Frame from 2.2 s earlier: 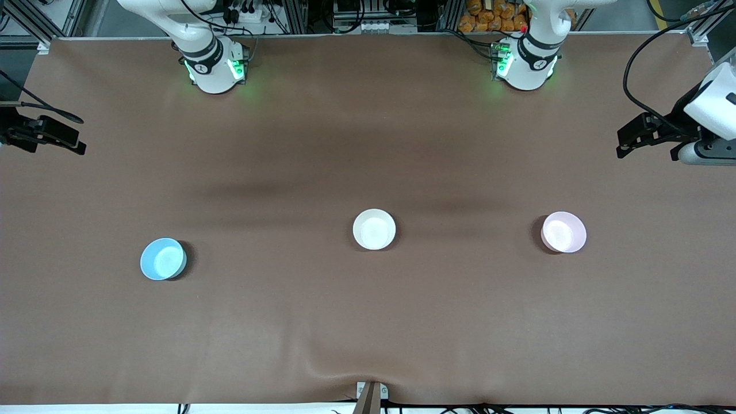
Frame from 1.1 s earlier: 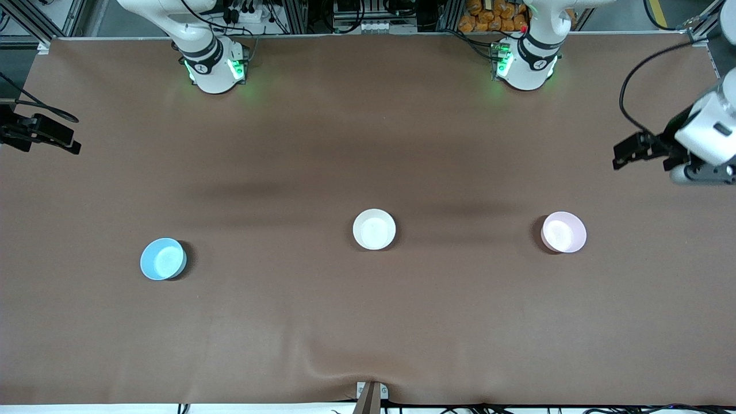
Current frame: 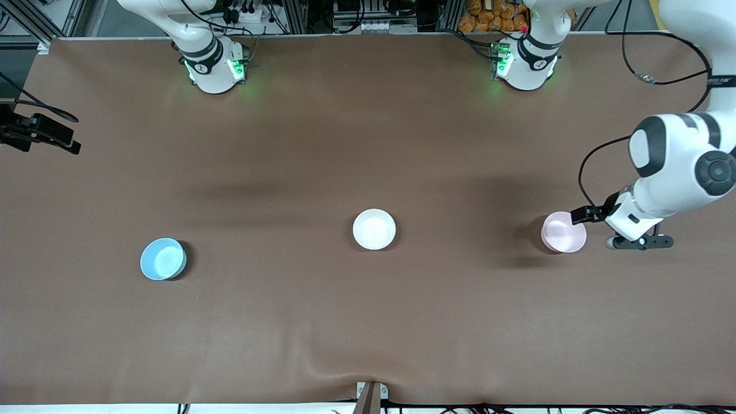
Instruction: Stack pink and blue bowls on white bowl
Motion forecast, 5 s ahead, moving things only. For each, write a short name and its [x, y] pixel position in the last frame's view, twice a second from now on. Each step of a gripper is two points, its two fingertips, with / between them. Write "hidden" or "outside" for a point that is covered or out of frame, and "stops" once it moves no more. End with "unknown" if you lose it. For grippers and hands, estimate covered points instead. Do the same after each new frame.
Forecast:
pink bowl: [563, 232] [563, 232] [563, 232] [559, 234] [544, 240] [486, 240] [408, 226] [388, 221] [378, 225] [374, 229] [371, 230]
robot's left gripper: [575, 222]/[608, 221] [567, 229]/[597, 230] [571, 233]/[587, 234] [578, 235]/[579, 235] [569, 244]/[570, 244] [508, 242]/[509, 242] [428, 225]/[429, 224] [407, 219]/[408, 219] [398, 223]/[399, 223] [395, 229]/[396, 229] [389, 227]/[390, 227]
robot's right gripper: [31, 147]/[77, 149] [32, 147]/[77, 149] [32, 147]/[77, 149] [32, 147]/[77, 150] [33, 148]/[79, 150] [33, 148]/[79, 150] [35, 153]/[80, 155] [47, 159]/[91, 160] [56, 170]/[99, 172] stops

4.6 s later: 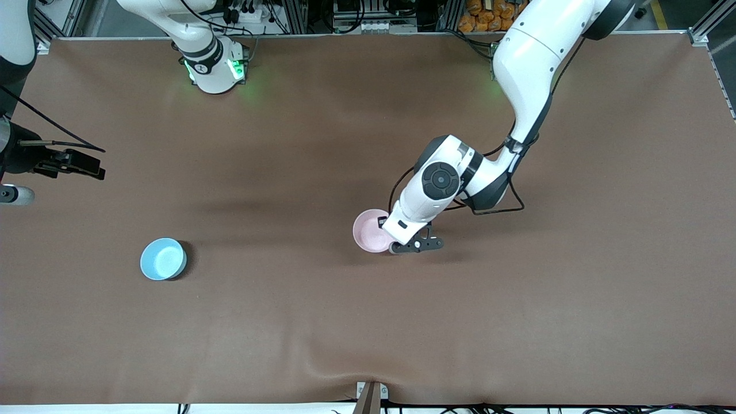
robot's left gripper: [393, 229]/[394, 229] [389, 227]/[390, 227] [392, 229]/[393, 229] [392, 229]/[393, 229] [382, 232]/[400, 230] [403, 232]/[437, 226] [488, 233]/[527, 222] [543, 218]/[584, 208] [574, 168]/[621, 161] [603, 112]/[654, 106] [629, 125]/[681, 125]
robot's right gripper: [59, 173]/[101, 175] [59, 175]/[102, 176] [61, 179]/[103, 181] [63, 182]/[106, 183] [80, 197]/[121, 197] [105, 226]/[143, 224] [114, 249]/[147, 249] [117, 254]/[148, 254] [131, 255]/[158, 256] [142, 255]/[151, 256] [147, 256]/[148, 256]

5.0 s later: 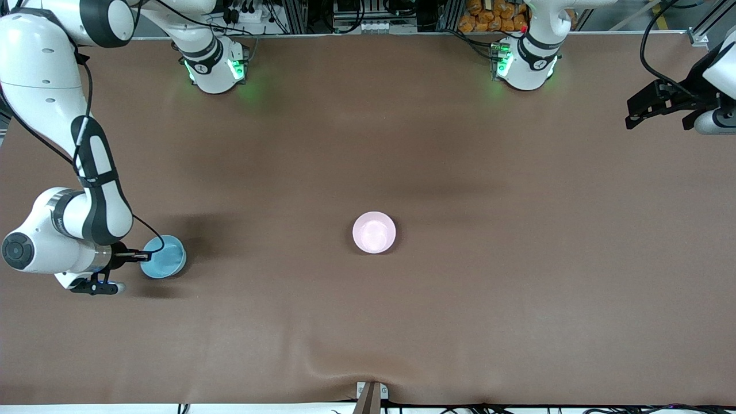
blue bowl: [163, 256] [183, 253] [203, 250] [275, 233] [337, 227] [352, 228] [367, 229] [374, 230] stops
robot's left gripper: [629, 126]/[681, 125] [628, 127]/[680, 128] [623, 137]/[674, 138] [624, 139]/[675, 139] [622, 144]/[672, 145] [620, 145]/[669, 145] stops
robot's right gripper: [147, 256]/[148, 256] [142, 258]/[144, 258] [188, 251]/[189, 250] [261, 235]/[262, 234] [320, 226]/[321, 226] [347, 226]/[348, 226] [354, 226]/[355, 226] [344, 227]/[360, 230] [295, 229]/[324, 234] [162, 218]/[193, 220] [64, 182]/[102, 180]

